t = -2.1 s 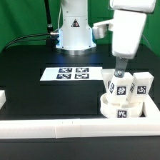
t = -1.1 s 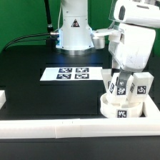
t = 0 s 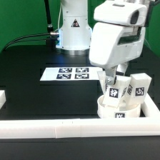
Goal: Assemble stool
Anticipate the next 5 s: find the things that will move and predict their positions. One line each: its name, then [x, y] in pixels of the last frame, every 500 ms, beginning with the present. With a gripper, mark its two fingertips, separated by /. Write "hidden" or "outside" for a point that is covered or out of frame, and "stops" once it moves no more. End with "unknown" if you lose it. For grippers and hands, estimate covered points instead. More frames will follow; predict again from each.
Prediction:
white stool leg: [116, 92] [119, 92] [119, 93] [118, 93] [119, 94] [119, 94] stops
white stool leg: [138, 90] [139, 89] [140, 89] [140, 88] [139, 87] [138, 87] stops
round white stool seat: [119, 108] [120, 108] [121, 108] [122, 107] stops
gripper: [112, 83]/[118, 80] [111, 82]/[124, 81] [111, 81]/[126, 82] [113, 80]/[129, 83] [118, 80]/[130, 84] [121, 80]/[128, 85] [120, 76]/[133, 84] [121, 69]/[139, 74] [114, 71]/[145, 73] [111, 75]/[143, 73] [118, 79]/[141, 74]

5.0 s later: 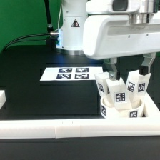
white stool leg: [119, 95] [119, 95] [119, 95] [119, 95] [119, 96] [118, 96] [115, 96] [118, 96] [120, 96] [128, 97] [132, 98]
white stool leg: [106, 87] [106, 87] [106, 87] [106, 87] [106, 88] [106, 89] [106, 89] [106, 89] [106, 89] [106, 91] [106, 92]
white stool leg: [138, 86] [138, 86] [138, 86] [138, 86] [138, 87] [139, 88] [139, 90] [139, 91] [140, 91] [135, 86] [134, 86]
round white stool seat: [122, 107] [122, 107] [122, 107] [122, 107] [122, 108] [123, 109] [121, 111] [121, 111] [122, 112] [124, 110] [124, 110]
gripper: [118, 79]/[141, 74] [120, 81]/[132, 76] [126, 83]/[125, 76] [124, 86]/[118, 78] [121, 89]/[118, 83] [120, 89]/[118, 84] [113, 88]/[118, 85] [112, 87]/[125, 86] [112, 86]/[128, 87] [121, 86]/[137, 88] [126, 85]/[139, 89]

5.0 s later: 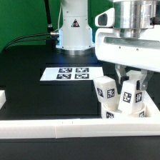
white stool leg: [132, 98] [133, 98] [134, 98] stops
gripper: [126, 85]/[139, 89] [131, 85]/[140, 89] [136, 85]/[137, 89] [136, 75]/[141, 80] [132, 75]/[147, 78] [131, 77]/outside [128, 79]/outside [125, 82]/[155, 77] [125, 84]/[146, 78] [129, 88]/[137, 80] [131, 97]/[134, 86]

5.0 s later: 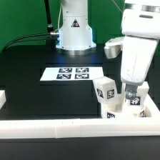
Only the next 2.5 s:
white stool leg: [135, 98] [135, 99] [133, 99] [131, 100] [128, 100] [124, 101]
white stool leg: [106, 92] [106, 92] [107, 92] [108, 90] [109, 89] [109, 89]
white stool leg: [132, 85] [133, 86] [135, 87] [139, 89] [141, 90] [142, 91]
gripper: [131, 97]/[134, 86] [129, 97]/[132, 88] [128, 95]/[131, 90] [122, 94]/[133, 91] [118, 92]/[133, 92] [117, 92]/[133, 94]

